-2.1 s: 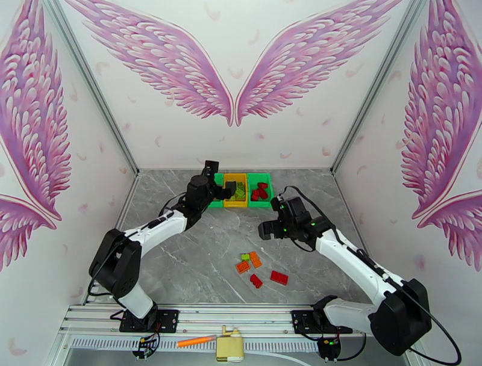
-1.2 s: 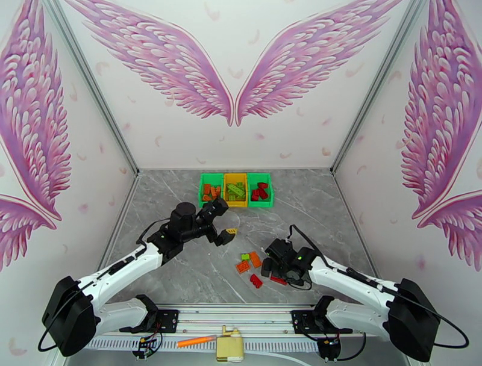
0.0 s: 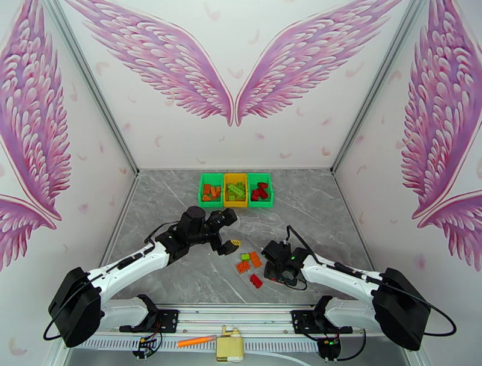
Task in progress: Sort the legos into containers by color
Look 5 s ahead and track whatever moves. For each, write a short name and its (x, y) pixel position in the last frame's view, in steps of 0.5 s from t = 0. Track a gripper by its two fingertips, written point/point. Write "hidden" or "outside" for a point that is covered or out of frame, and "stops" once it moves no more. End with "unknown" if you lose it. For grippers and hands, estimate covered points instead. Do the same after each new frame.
large red lego brick: (279, 277) hidden hidden hidden hidden (257, 188) stops
left gripper: (221, 215)/(239, 243) (221, 215)/(239, 242) (221, 217)/(240, 241) (222, 219)/(242, 244) (221, 221)/(241, 246) (222, 233)/(242, 261) (225, 245)/(243, 271) (229, 250)/(244, 273) (234, 256)/(245, 275) (237, 261)/(244, 273) (234, 257)/(240, 269)
right gripper: (269, 275)/(285, 278) (263, 235)/(279, 236) (258, 199)/(273, 198) (251, 179)/(266, 180) (249, 181)/(271, 182) (253, 197)/(278, 195) (257, 213)/(283, 209) (257, 214)/(283, 210) (257, 216)/(283, 211) (258, 219)/(285, 213) (258, 220)/(285, 214)

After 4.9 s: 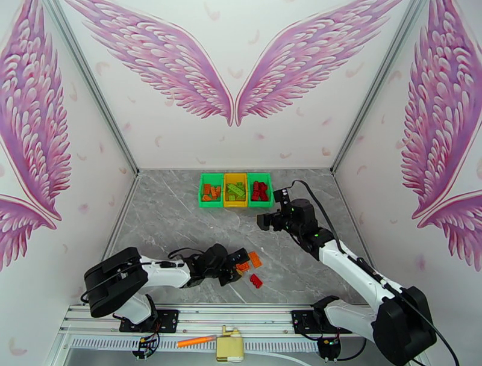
orange lego brick: (242, 266) (227, 242) (210, 210) (208, 190) stops
left gripper: (236, 261)/(242, 273) (220, 240)/(228, 248) (203, 212)/(214, 215) (200, 194)/(213, 196) (201, 191)/(216, 193) (201, 196)/(220, 203) (200, 212)/(223, 231) (197, 226)/(218, 255) (199, 230)/(218, 261) stops
right gripper: (259, 220)/(285, 214) (252, 224)/(276, 215) (242, 229)/(262, 215) (239, 230)/(259, 215) (240, 229)/(261, 215) (242, 234)/(263, 221) (243, 248)/(263, 236) (240, 262)/(260, 252) (245, 264)/(261, 255) (248, 262)/(260, 255) (245, 251)/(256, 245)

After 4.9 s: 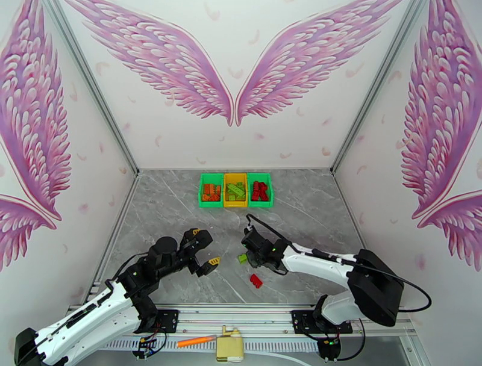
orange lego brick: hidden (233, 215) (213, 189) hidden hidden (213, 190) (213, 190) (213, 190) (213, 190) hidden hidden
small lime green lego brick: (242, 258) (242, 258) (242, 258) (242, 258) (242, 258) (242, 258) (242, 256) (241, 250) (240, 243) hidden hidden
left gripper: (199, 230)/(218, 261) (197, 230)/(218, 260) (191, 231)/(215, 258) (191, 231)/(215, 257) (192, 231)/(216, 256) (211, 235)/(232, 262) (228, 241)/(243, 266) (230, 239)/(242, 257) (233, 237)/(241, 249) (233, 221)/(241, 229) (232, 196)/(242, 201)
right gripper: (249, 259)/(260, 253) (230, 221)/(240, 215) (210, 194)/(220, 188) (208, 188)/(219, 184) (208, 189)/(227, 183) (232, 196)/(256, 193) (256, 211)/(281, 209) (260, 218)/(286, 216) (264, 226)/(290, 223) (264, 230)/(289, 225) (260, 232)/(284, 223)

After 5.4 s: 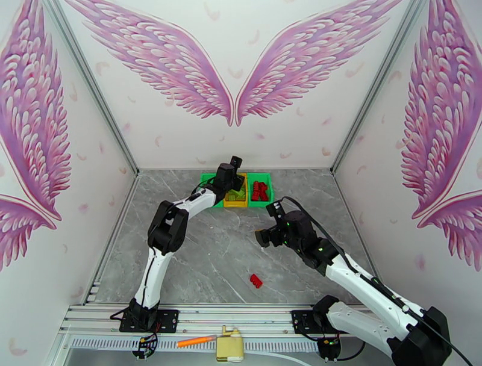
small red lego brick: (256, 281) (256, 281) (256, 281) hidden hidden hidden hidden hidden hidden (253, 186) (253, 186)
left gripper: (231, 176)/(242, 178) (214, 185)/(231, 189) (197, 194)/(219, 199) (189, 199)/(213, 203) (187, 200)/(211, 205) (191, 200)/(214, 208) (203, 203)/(227, 220) (215, 207)/(238, 229) (215, 207)/(238, 229) (195, 201)/(222, 219) (164, 209)/(195, 215)
right gripper: (258, 234)/(279, 222) (253, 252)/(273, 240) (248, 271)/(267, 259) (248, 280)/(263, 270) (250, 285)/(261, 278) (251, 267)/(261, 261) (257, 227)/(267, 222) (261, 190)/(272, 187) (255, 181)/(268, 179) (255, 187)/(277, 185) (272, 206)/(298, 205)

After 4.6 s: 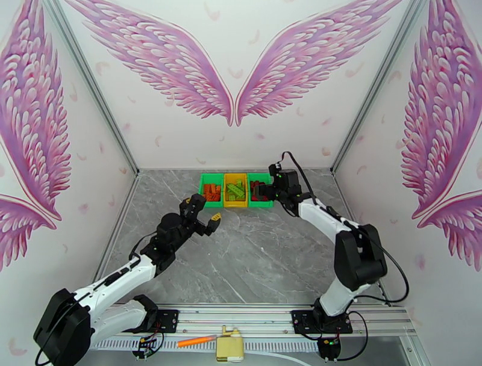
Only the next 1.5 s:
left gripper: (190, 200)/(218, 216) (158, 211)/(189, 215) (148, 214)/(177, 214) (143, 213)/(172, 211)
right gripper: (255, 189)/(279, 187) (276, 211)/(302, 210) (285, 217)/(313, 216) (282, 214)/(310, 214)

